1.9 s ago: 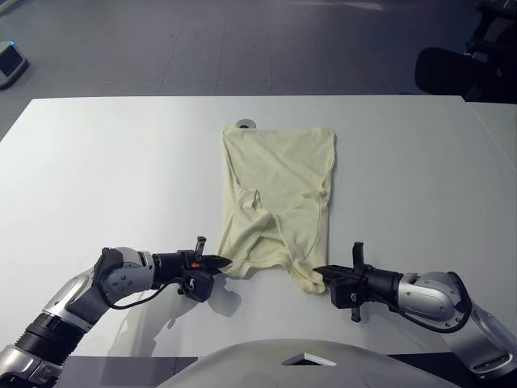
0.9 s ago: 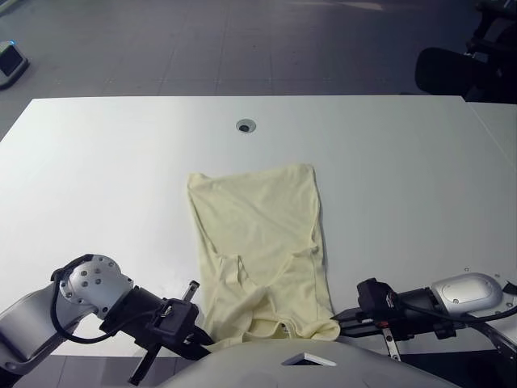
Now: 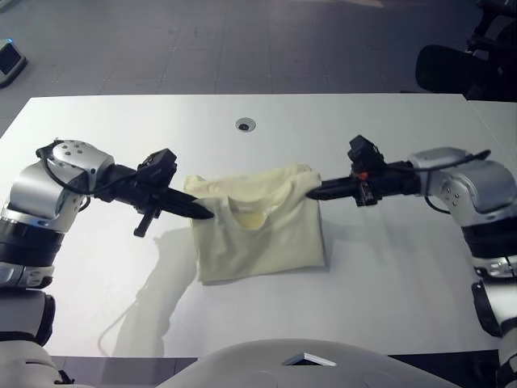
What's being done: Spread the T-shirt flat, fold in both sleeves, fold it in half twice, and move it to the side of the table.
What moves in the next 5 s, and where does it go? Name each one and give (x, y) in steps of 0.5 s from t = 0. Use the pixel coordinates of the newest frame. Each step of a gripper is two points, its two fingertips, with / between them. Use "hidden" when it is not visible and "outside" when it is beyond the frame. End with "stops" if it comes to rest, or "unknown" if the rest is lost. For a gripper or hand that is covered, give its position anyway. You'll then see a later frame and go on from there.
pale yellow T-shirt: (257, 226) (254, 213) (256, 209) (257, 205) (254, 201) (254, 200) (262, 215) (262, 227) (259, 237) (257, 220) (255, 210)
left gripper: (214, 214)/(212, 217) (218, 179)/(217, 181) (217, 176)/(216, 178) (217, 173)/(215, 175) (211, 143)/(221, 159) (206, 156)/(222, 191) (225, 138)/(232, 180) (218, 144)/(226, 185) (203, 158)/(215, 199) (220, 127)/(236, 172) (223, 144)/(236, 192)
right gripper: (306, 193)/(308, 196) (293, 166)/(295, 168) (293, 166)/(295, 169) (292, 166)/(295, 170) (296, 138)/(286, 152) (302, 134)/(287, 165) (301, 173)/(306, 212) (307, 164)/(306, 205) (316, 141)/(300, 183) (320, 149)/(301, 191) (322, 175)/(304, 222)

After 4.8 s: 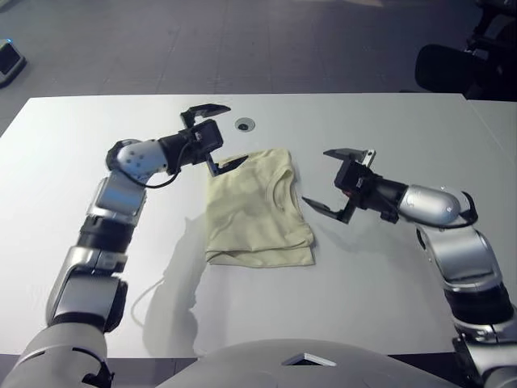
pale yellow T-shirt: (255, 210) (255, 210) (255, 210) (255, 210) (255, 209) (256, 219) (259, 234) (264, 234) (268, 234) (270, 221) (268, 211)
left gripper: (231, 108)/(248, 156) (211, 197)/(219, 246) (219, 224)/(221, 264) (224, 239)/(223, 256) (226, 251)/(225, 256) (230, 265)/(228, 271) (231, 281)/(229, 288) (225, 268)/(224, 277) (219, 256)/(219, 265) (224, 208)/(225, 216) (231, 185)/(233, 191)
right gripper: (323, 153)/(301, 196) (321, 208)/(309, 260) (317, 230)/(311, 283) (300, 231)/(302, 276) (297, 226)/(301, 252) (302, 247)/(305, 258) (312, 262)/(315, 270) (320, 254)/(320, 264) (327, 246)/(325, 257) (325, 202)/(319, 212) (316, 187)/(310, 196)

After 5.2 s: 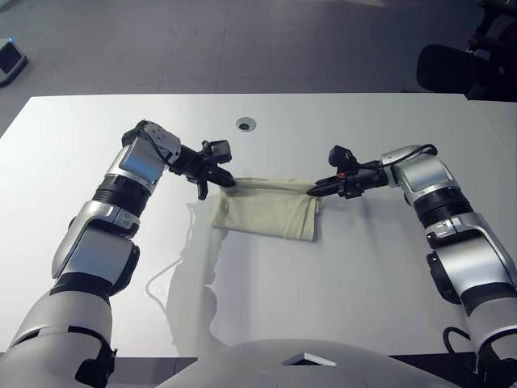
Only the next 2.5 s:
pale yellow T-shirt: (267, 208) (267, 205) (268, 201) (273, 198) (334, 177) (408, 171)
left gripper: (234, 179)/(236, 184) (241, 173)/(248, 192) (247, 168)/(261, 198) (257, 165)/(272, 194) (214, 127)/(238, 148) (168, 118)/(215, 116)
right gripper: (312, 185)/(306, 193) (288, 174)/(281, 193) (270, 168)/(262, 196) (279, 183)/(271, 214) (347, 168)/(321, 187) (432, 170)/(389, 171)

